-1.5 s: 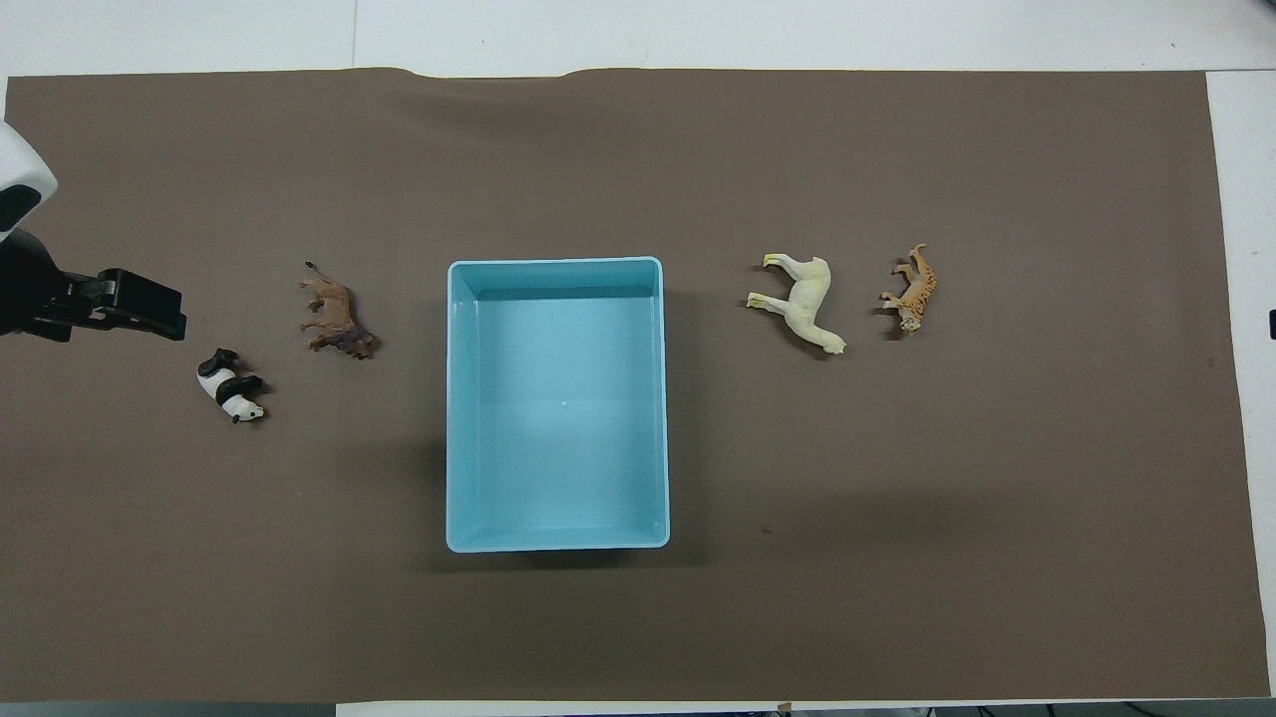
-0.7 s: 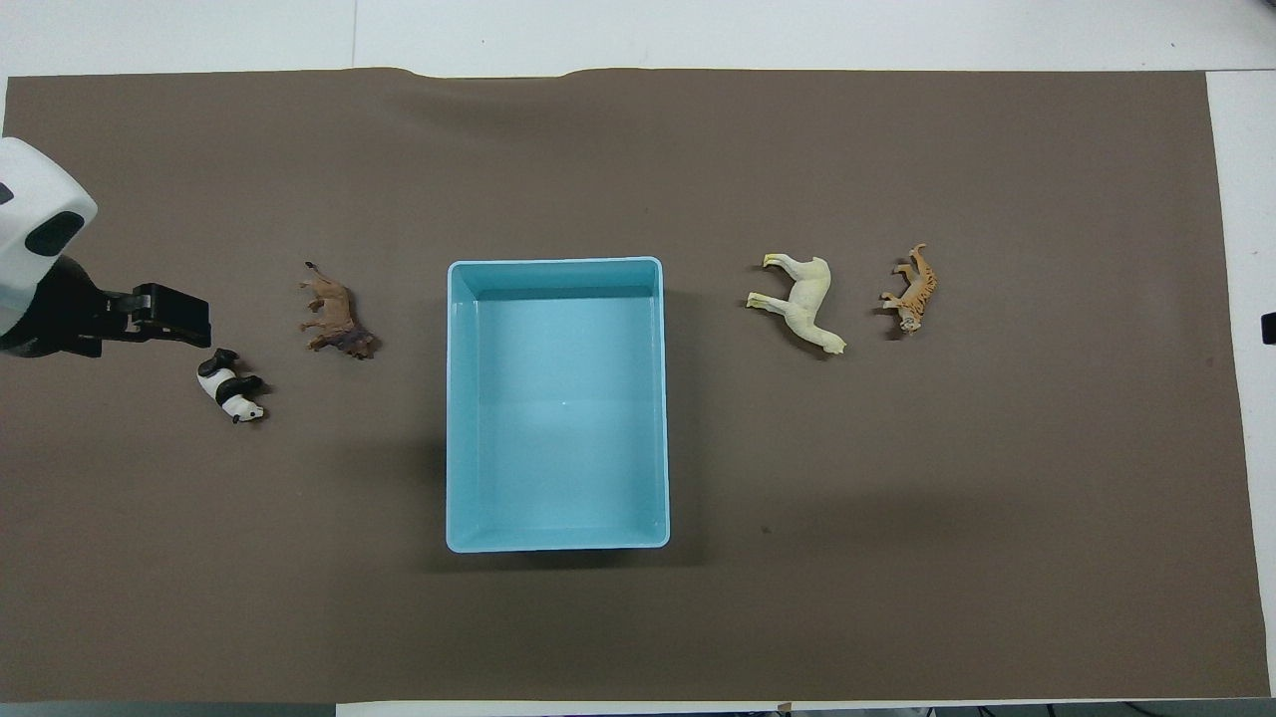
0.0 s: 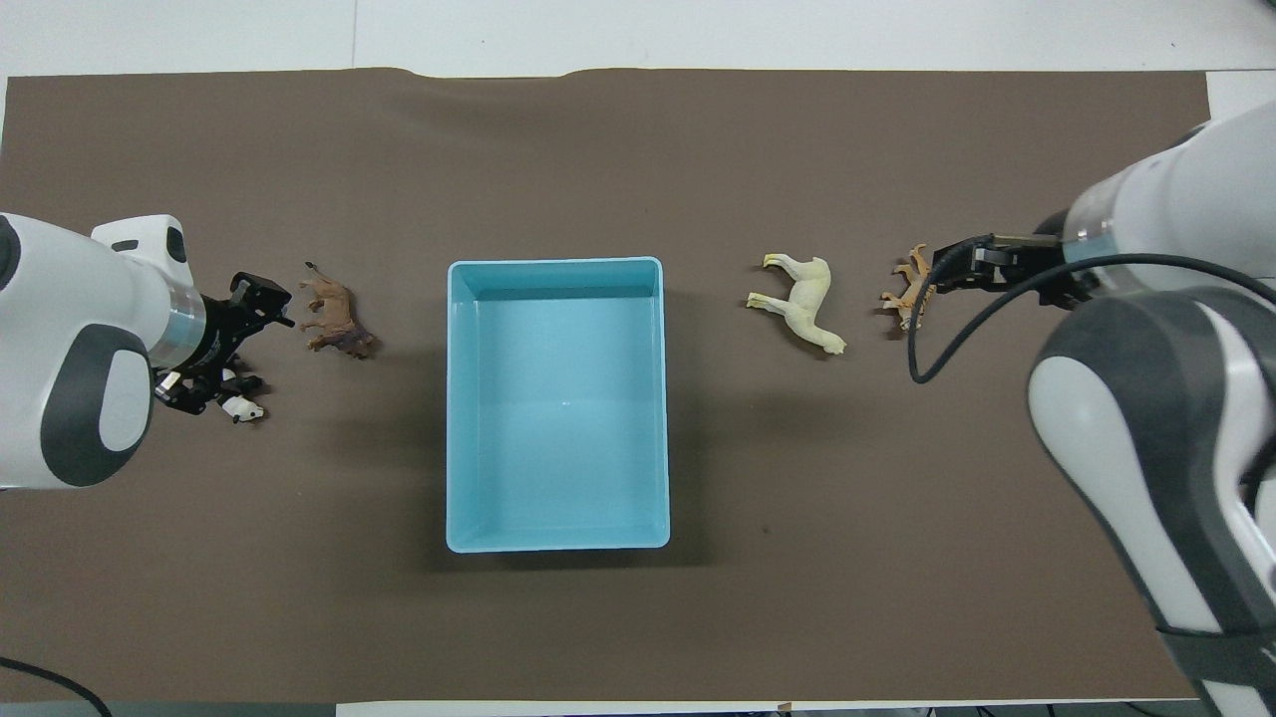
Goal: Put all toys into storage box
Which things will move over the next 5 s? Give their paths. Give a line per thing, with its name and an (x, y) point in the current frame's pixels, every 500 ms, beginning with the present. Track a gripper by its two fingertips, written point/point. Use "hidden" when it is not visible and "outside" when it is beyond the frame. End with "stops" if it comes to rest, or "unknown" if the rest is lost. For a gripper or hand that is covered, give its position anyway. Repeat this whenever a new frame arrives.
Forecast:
brown toy lion: (335, 317) (335, 317) (335, 317) (335, 317) (334, 316) (331, 315) (311, 295) (401, 276) (494, 315) (575, 369) hidden
cream toy llama: (801, 303) (801, 303) (801, 303) (802, 304) (808, 302) (825, 281) (887, 247) (931, 221) (935, 217) (887, 226) (589, 305)
robot's left gripper: (290, 302)/(255, 370) (323, 295)/(293, 362) (381, 316)/(352, 379) (371, 314)/(341, 376) (363, 323)/(342, 368) (359, 332)/(346, 359) (339, 291)/(325, 320) (445, 296)/(425, 327) (530, 331)/(497, 377) (272, 301)/(201, 355) (205, 335)/(133, 372)
robot's right gripper: (965, 273)/(879, 260) (868, 264)/(797, 253) (836, 280)/(767, 271) (832, 293)/(766, 287) (813, 293)/(783, 290) (837, 264)/(806, 260) (923, 223)/(886, 215) (944, 207)/(905, 199) (946, 204)/(907, 196) (870, 220)/(832, 212) (624, 288)/(588, 280)

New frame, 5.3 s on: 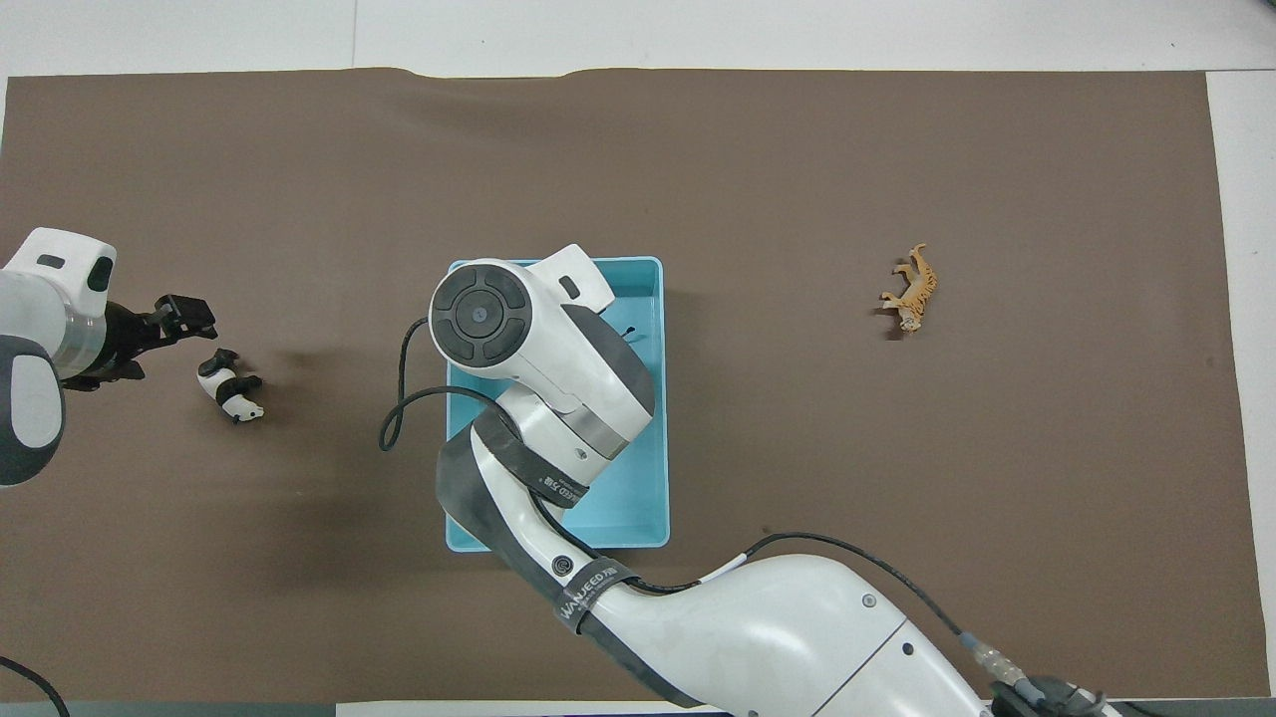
black and white toy panda: (231, 388) (231, 388) (231, 388) (231, 388) (231, 388) (225, 385) (285, 321) (420, 331) (487, 365) (496, 374) (496, 374)
orange toy tiger: (913, 291) (913, 291) (913, 291) (913, 291) (913, 291) (913, 291) (913, 291) (910, 291) (920, 260) (779, 253) (709, 266)
robot's left gripper: (204, 328)/(136, 366) (208, 315)/(151, 361) (222, 321)/(170, 368) (233, 335)/(181, 381) (227, 349)/(200, 373) (209, 331)/(181, 355) (252, 269)/(222, 300) (430, 288)/(406, 321) (475, 304)/(431, 360) (321, 299)/(256, 359) (194, 345)/(97, 383)
robot's right gripper: (559, 334)/(527, 328) (626, 307)/(551, 282) (903, 192)/(818, 155) (993, 234)/(933, 184) (942, 279)/(894, 230) (930, 294)/(879, 251) (930, 297)/(884, 258) (921, 291)/(891, 264) (925, 272)/(892, 245) (828, 232)/(785, 204) (574, 333)/(526, 315)

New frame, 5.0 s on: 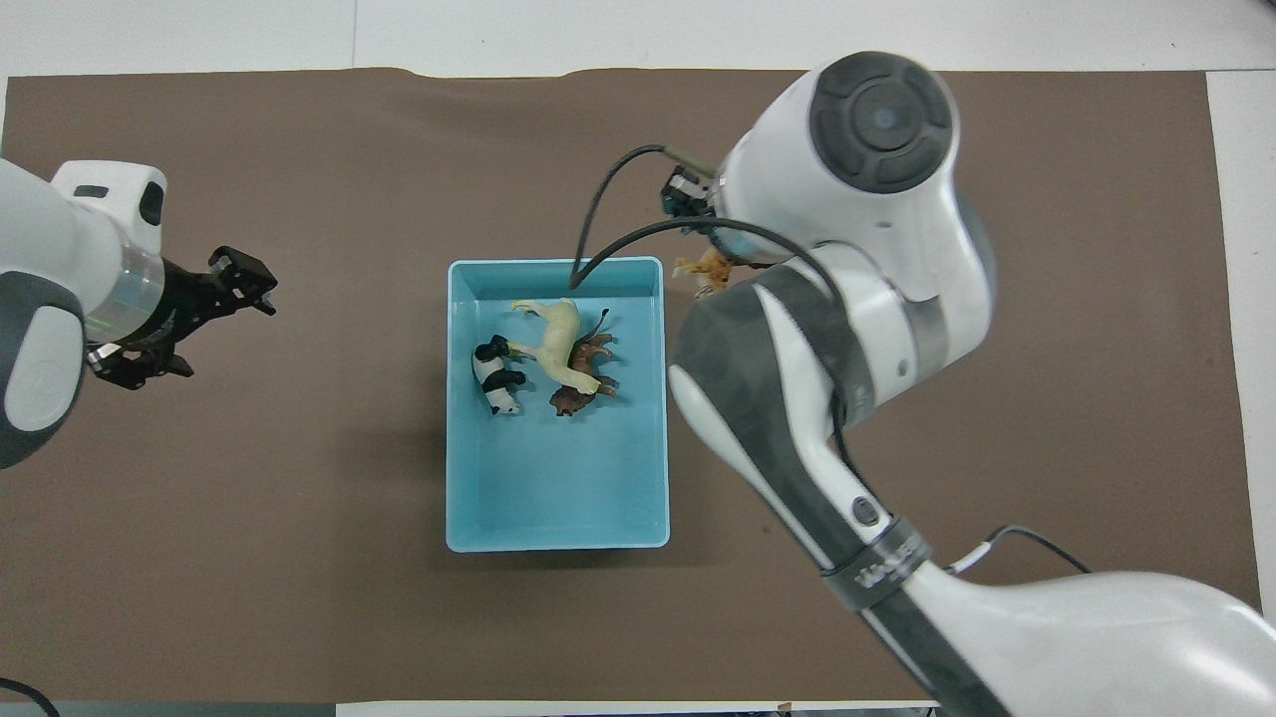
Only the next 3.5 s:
orange toy tiger: (718, 261) (622, 321) (531, 386) (532, 420) stops
robot's left gripper: (201, 337)/(107, 379) (175, 371)/(72, 386) (197, 377)/(99, 379) (203, 375)/(108, 375) (228, 372)/(136, 369) (235, 372)/(144, 369) (232, 359)/(140, 355) (225, 350)/(131, 346)
robot's right gripper: (591, 322)/(542, 302) (561, 368)/(504, 347) (636, 323)/(560, 285) (920, 192)/(830, 151) (1193, 172)/(1087, 160) outside/(1245, 261) outside/(1229, 296) outside/(1240, 281)

